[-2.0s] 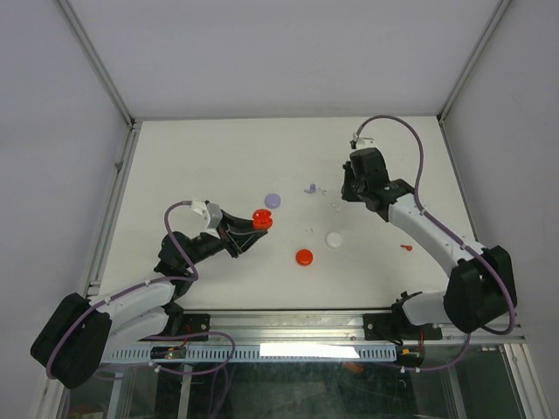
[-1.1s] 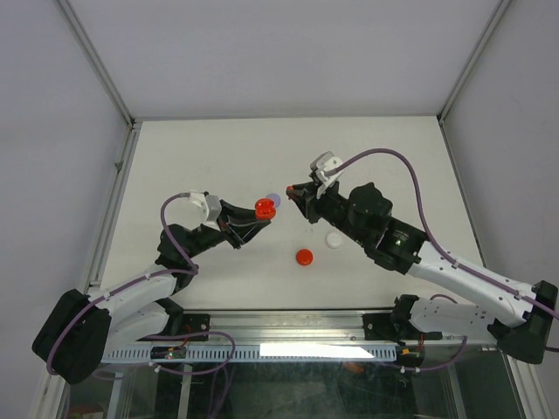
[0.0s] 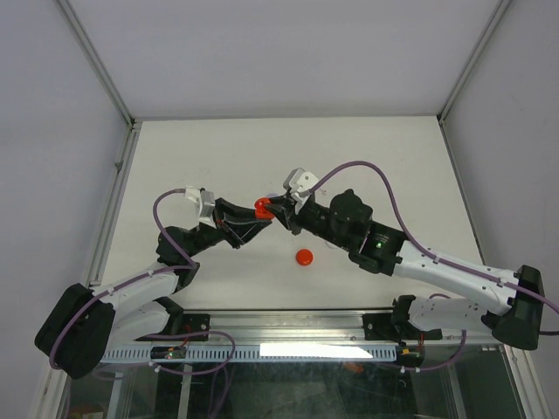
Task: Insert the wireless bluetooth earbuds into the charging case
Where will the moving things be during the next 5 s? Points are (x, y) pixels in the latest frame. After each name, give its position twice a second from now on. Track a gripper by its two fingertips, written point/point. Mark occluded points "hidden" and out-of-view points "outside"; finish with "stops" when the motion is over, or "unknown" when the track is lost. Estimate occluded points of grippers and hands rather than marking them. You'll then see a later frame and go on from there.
red charging case: (265, 208) (264, 207) (264, 207) (264, 206) (263, 206) (262, 205) (261, 206) (260, 207) (252, 211) stops
red earbud: (267, 203) (266, 204) (266, 205) (266, 205) (266, 205) (265, 206) (265, 206) (263, 207) (254, 210) stops
robot's left gripper: (269, 213)/(271, 219) (269, 213)/(271, 218) (269, 212)/(271, 216) (269, 211)/(270, 216) (267, 210)/(269, 216) (267, 210)/(269, 215) (266, 211)/(268, 216) (264, 212)/(266, 217) (254, 215)/(257, 220) stops
robot's right gripper: (265, 204)/(268, 201) (264, 205)/(266, 202) (263, 206)/(266, 202) (261, 213)/(265, 205) (267, 213)/(281, 194) (263, 209)/(281, 189) (272, 205)/(292, 185) (280, 203)/(304, 184) (337, 201)/(364, 201) (385, 221)/(406, 234) (405, 234)/(416, 246)

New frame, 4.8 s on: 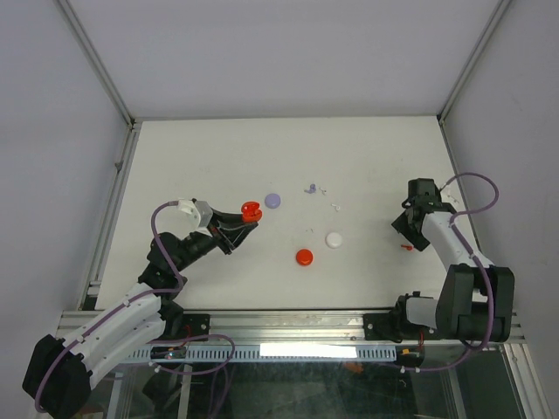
red charging case: (252, 212) (252, 212) (252, 212) (253, 212) (255, 212) (261, 214) (266, 217) stops
red earbud: (254, 211) (254, 211) (254, 211) (255, 211) (258, 212) (264, 215) (268, 219) (270, 220) hidden hidden hidden
red earbud: (407, 247) (407, 247) (407, 247) (398, 243) (378, 233) (340, 207) (305, 201) (278, 211) (267, 218) stops
robot's left gripper: (253, 217)/(257, 221) (253, 217)/(257, 221) (253, 217)/(257, 221) (254, 217)/(257, 222) (257, 216)/(261, 221) (264, 219)/(266, 224) (268, 223)/(270, 228) stops
robot's right gripper: (402, 232)/(416, 245) (408, 243)/(417, 253) (407, 244)/(413, 250) (405, 242)/(407, 245) (381, 229)/(384, 230) (343, 197)/(346, 197) (305, 191)/(308, 189) (277, 207)/(279, 204) (261, 217)/(264, 213) stops

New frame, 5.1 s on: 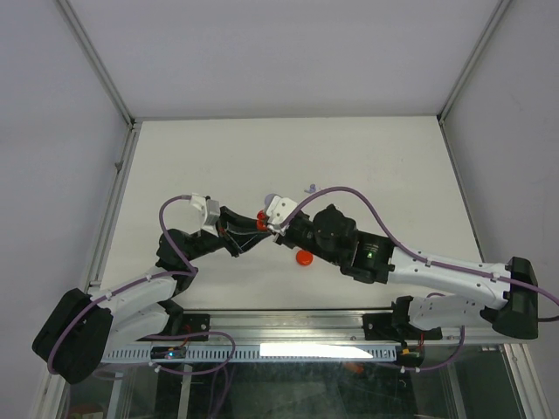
red charging case: (266, 220) (266, 221) (267, 223) (268, 225) (268, 228) (266, 232) (269, 249) (280, 255) stops
robot's left gripper: (269, 224)/(271, 230) (270, 225)/(271, 230) (270, 228)/(272, 233) (271, 233)/(272, 238) (271, 233)/(272, 239) (268, 236)/(270, 239) (268, 256)/(271, 256) (277, 264)/(284, 262) (260, 250)/(282, 247) (258, 209)/(284, 209) (260, 205)/(283, 207)
robot's right gripper: (262, 218)/(264, 214) (258, 226)/(263, 215) (260, 225)/(272, 201) (263, 228)/(270, 207) (264, 239)/(267, 219) (269, 236)/(273, 215) (287, 225)/(303, 210) (298, 219)/(318, 206) (304, 215)/(326, 205) (313, 211)/(338, 203) (317, 211)/(342, 203)

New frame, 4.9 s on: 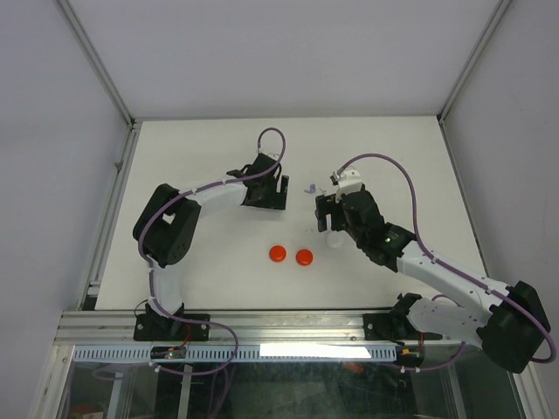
purple charging case: hidden hidden hidden (275, 212) (284, 229) (284, 229) (284, 229) hidden hidden hidden (282, 216)
robot's left gripper: (260, 205)/(283, 208) (265, 204)/(278, 206) (259, 208)/(270, 212) (266, 211)/(273, 219) (272, 210)/(284, 223) (268, 222)/(288, 231) (265, 229)/(286, 235) (273, 225)/(291, 234) (276, 228)/(288, 234) (278, 218)/(291, 221) (277, 217)/(289, 212)
robot's right gripper: (317, 211)/(342, 203) (316, 211)/(341, 204) (314, 212)/(338, 205) (303, 209)/(322, 203) (296, 208)/(313, 203) (299, 216)/(318, 211) (299, 218)/(317, 212) (305, 223)/(325, 217) (308, 222)/(328, 216) (303, 216)/(322, 211) (300, 211)/(317, 206)

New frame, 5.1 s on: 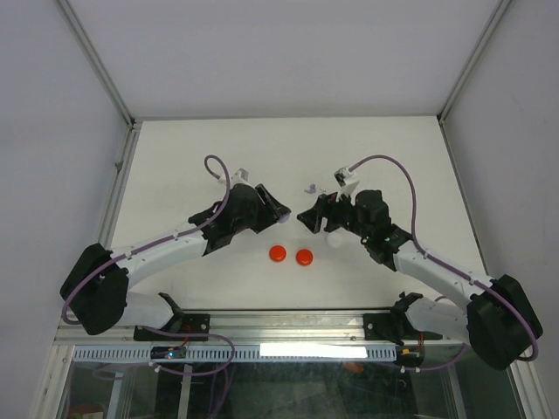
purple charging case: (282, 216) (280, 210) (279, 208) (279, 207) (286, 201) (291, 200) (287, 222) (288, 230) (290, 231) (288, 224) (282, 207)
robot's left gripper: (278, 218)/(288, 211) (278, 215)/(284, 203) (277, 213)/(282, 201) (278, 212)/(283, 200) (264, 210)/(277, 195) (261, 204)/(280, 217) (278, 215)/(285, 236) (286, 228)/(288, 238) (288, 231)/(289, 239) (287, 227)/(288, 234) (276, 208)/(280, 214)
robot's right gripper: (298, 216)/(313, 209) (282, 216)/(295, 207) (277, 213)/(289, 207) (277, 207)/(283, 203) (285, 204)/(290, 201) (290, 203)/(293, 199) (290, 228)/(291, 221) (291, 234)/(291, 227) (292, 235)/(292, 228) (291, 237)/(292, 217) (290, 204)/(305, 191)

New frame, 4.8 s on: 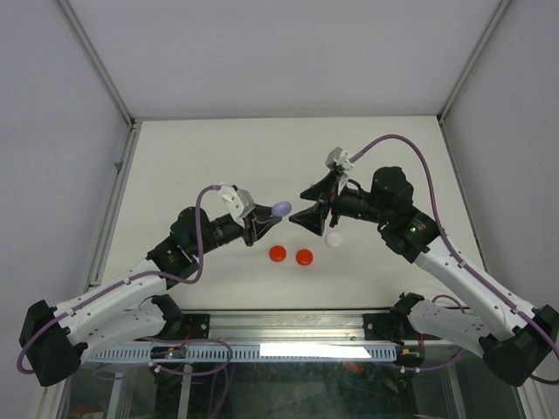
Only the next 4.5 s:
purple charging case: (281, 209) (283, 202) (285, 201) (286, 203) (286, 204) (292, 204) (294, 210) (294, 220) (294, 228) (293, 231)
robot's left gripper: (278, 211)/(281, 217) (279, 203)/(284, 208) (278, 201)/(282, 206) (281, 201)/(286, 206) (280, 200)/(290, 212) (275, 201)/(290, 217) (273, 204)/(284, 220) (285, 221)/(290, 235) (293, 230)/(294, 239) (295, 233)/(296, 239)
robot's right gripper: (290, 216)/(300, 195) (288, 191)/(304, 193) (285, 192)/(298, 199) (282, 195)/(290, 201) (285, 196)/(288, 198) (291, 191)/(294, 192) (288, 206)/(290, 203) (287, 217)/(287, 213) (287, 227)/(287, 222) (286, 232)/(286, 227)

